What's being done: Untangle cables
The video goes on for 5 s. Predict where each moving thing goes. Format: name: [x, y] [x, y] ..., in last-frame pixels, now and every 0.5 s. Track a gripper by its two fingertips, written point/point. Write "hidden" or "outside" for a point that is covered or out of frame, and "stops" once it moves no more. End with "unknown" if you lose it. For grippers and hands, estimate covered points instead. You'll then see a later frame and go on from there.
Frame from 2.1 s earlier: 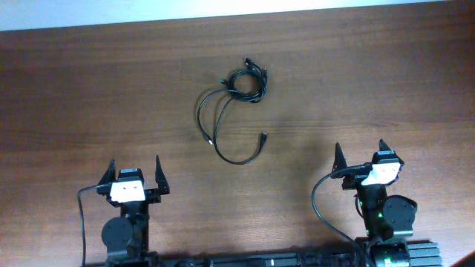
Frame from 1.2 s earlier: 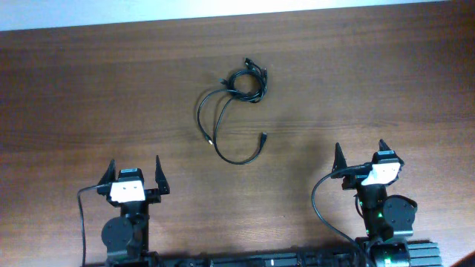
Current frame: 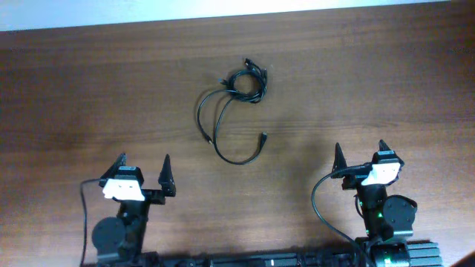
short black cable: [239, 89] [239, 89] [239, 89] [235, 89] [230, 112] [227, 115] [221, 103] [232, 115] [244, 127] [245, 126] [238, 117]
black cable with slim plugs: [232, 98] [232, 98] [232, 98] [229, 100] [226, 123] [225, 126] [222, 111] [234, 123] [247, 135] [248, 135] [243, 127]
black cable with wide plugs: [241, 111] [241, 111] [241, 111] [239, 111] [241, 130] [241, 133] [236, 123] [249, 136] [261, 149] [261, 148] [254, 138]
robot's left gripper: [126, 154]/[167, 155] [144, 94]/[183, 104] [206, 53]/[232, 77] [235, 86]/[235, 86] [206, 94]/[238, 98] [215, 106]/[216, 106] [198, 94]/[199, 94] [211, 99]/[211, 99] [206, 103]/[224, 105] [221, 124]/[242, 131] [217, 108]/[218, 108]
robot's right gripper: [338, 144]/[378, 141] [338, 144]/[378, 141] [338, 144]/[378, 141] [338, 144]/[378, 141] [338, 144]/[378, 141] [338, 144]/[378, 141] [318, 152]/[336, 150] [247, 131]/[257, 126] [249, 118]/[250, 118] [255, 124]/[255, 123] [243, 138]/[250, 130]

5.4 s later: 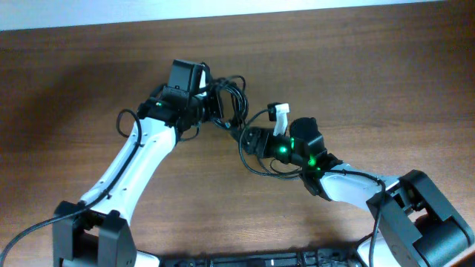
short black cable: [232, 110] [233, 111] [235, 113] [254, 125] [241, 130] [233, 133] [241, 138] [254, 145] [225, 124] [200, 121] [193, 122]
black cable with slim plugs: [239, 120] [240, 122] [240, 125] [257, 135] [244, 137] [236, 139] [242, 145] [252, 151] [228, 131] [212, 125] [209, 124]
black cable with wide plugs: [249, 130] [249, 132] [245, 135] [261, 142] [253, 148] [248, 152] [254, 158] [254, 157] [237, 115] [221, 102] [217, 102]
robot's left gripper: [217, 105]/[217, 105] [218, 102]/[219, 102] [219, 102]/[220, 102] [251, 123]/[251, 123] [220, 121]/[221, 122] [232, 132]/[232, 132] [232, 135]/[233, 135] [248, 169]/[248, 169] [220, 113]/[223, 116] [174, 107]/[209, 104] [157, 125]/[185, 102]
robot's right gripper: [235, 135]/[244, 135] [233, 149]/[251, 137] [232, 146]/[232, 146] [251, 120]/[251, 120] [261, 125]/[277, 103] [251, 117]/[267, 95] [253, 112]/[270, 93] [295, 81]/[305, 79] [278, 120]/[303, 112] [268, 139]/[284, 126] [270, 140]/[288, 130]

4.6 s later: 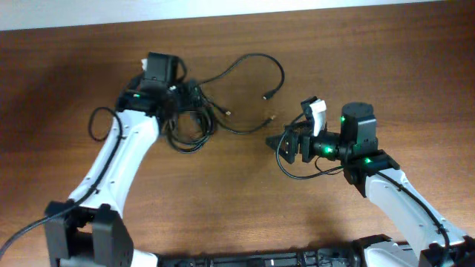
short black cable: [196, 122] [193, 122] [193, 107] [188, 93] [191, 93] [261, 90] [375, 59] [414, 38] [412, 41] [409, 44] [408, 45]
robot's left gripper: [162, 105]/[196, 95] [159, 131]/[183, 104] [188, 110]/[188, 110] [205, 86]/[205, 86] [172, 87]/[172, 87] [194, 101]/[199, 98] [168, 110]/[198, 90] [174, 117]/[203, 97] [161, 116]/[191, 95] [163, 126]/[180, 122] [178, 124]/[178, 124]
robot's right gripper: [268, 141]/[285, 129] [270, 141]/[288, 131] [242, 140]/[261, 134] [210, 114]/[239, 111] [221, 151]/[242, 119] [243, 107]/[243, 107] [455, 15]/[456, 15] [419, 28]/[444, 45] [342, 65]/[368, 82] [248, 103]/[278, 100] [249, 111]/[279, 110]

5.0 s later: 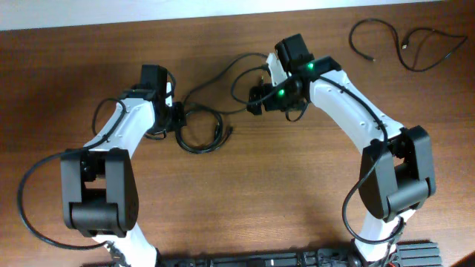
black cable with slim plugs: [215, 122] [210, 103] [235, 103] [322, 111] [409, 119] [445, 129] [438, 141] stops
black cable with wide plugs: [215, 103] [214, 102] [212, 101] [212, 102] [212, 103] [212, 103] [212, 103] [212, 103] [215, 100] [243, 81] [308, 41]
robot's left gripper: [176, 124]/[176, 124] [177, 84]/[177, 84] [171, 80]/[171, 80] [203, 95]/[215, 84] [171, 110]/[198, 85] [173, 115]/[199, 91] [172, 115]/[199, 91] [125, 135]/[146, 105] stops
robot's right gripper: [248, 108]/[278, 105] [212, 120]/[238, 111] [216, 132]/[235, 100] [234, 102]/[234, 101] [465, 48]/[465, 48] [460, 123]/outside [454, 53]/outside [221, 148]/[234, 124] [220, 157]/[219, 140] [265, 106]/[265, 106] [311, 64]/[312, 64]

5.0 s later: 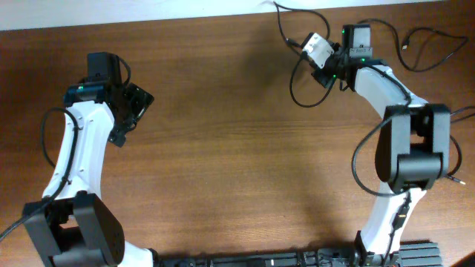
black cable with wide plugs: [308, 41] [301, 51] [301, 52] [304, 55] [311, 62] [313, 65] stops
robot's left gripper: [125, 135]/[146, 105] [125, 135]/[146, 105] [125, 135]/[146, 105] [125, 135]/[146, 105] [125, 135]/[146, 105] [125, 135]/[146, 105] [126, 135]/[146, 105] [126, 135]/[146, 105] [126, 135]/[146, 105] [132, 125]/[156, 98] [117, 197]/[157, 189]
robot's right gripper: [311, 64]/[312, 64] [297, 44]/[323, 26] [283, 50]/[299, 34] [294, 41]/[295, 41] [312, 55]/[313, 54] [311, 87]/[342, 65] [327, 205]/[364, 175] [342, 148]/[386, 140] stops

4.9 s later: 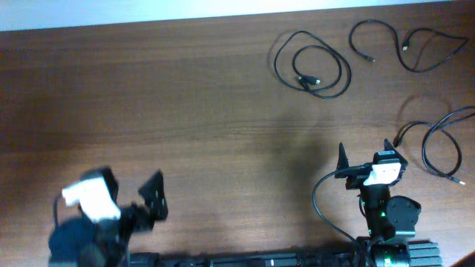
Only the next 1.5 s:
robot's left gripper: [120, 178]/[160, 170] [108, 166]/[151, 161] [127, 158]/[167, 157] [127, 158]/[168, 157]

